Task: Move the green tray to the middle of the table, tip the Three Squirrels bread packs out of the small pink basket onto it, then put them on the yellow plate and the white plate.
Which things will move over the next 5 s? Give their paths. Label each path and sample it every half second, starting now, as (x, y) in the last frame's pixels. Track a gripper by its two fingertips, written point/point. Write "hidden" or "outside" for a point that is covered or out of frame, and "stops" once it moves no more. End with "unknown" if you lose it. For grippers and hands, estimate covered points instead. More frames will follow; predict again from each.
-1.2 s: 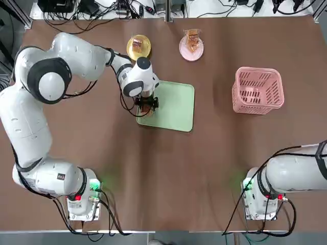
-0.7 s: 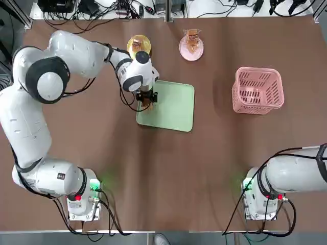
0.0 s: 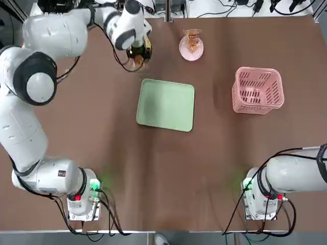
wrapped bread pack: (139, 62) (133, 48) (131, 42) (132, 37) (133, 38) (134, 39) (135, 40) (135, 40) (136, 38) stops
left gripper: (133, 59)/(145, 60) (128, 45)/(139, 46) (126, 38)/(137, 40) (127, 33)/(138, 34) (128, 33)/(139, 35) (130, 35)/(141, 37) (131, 36)/(142, 38) (130, 36)/(143, 37) (128, 30)/(142, 32) outside outside
right gripper: (271, 13)/(291, 12) (268, 11)/(287, 10) (265, 10)/(284, 8) stops

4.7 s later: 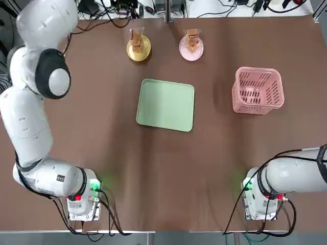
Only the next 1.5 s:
right gripper: (264, 10)/(284, 8) (265, 12)/(285, 10) (273, 16)/(292, 15) (281, 15)/(300, 15)

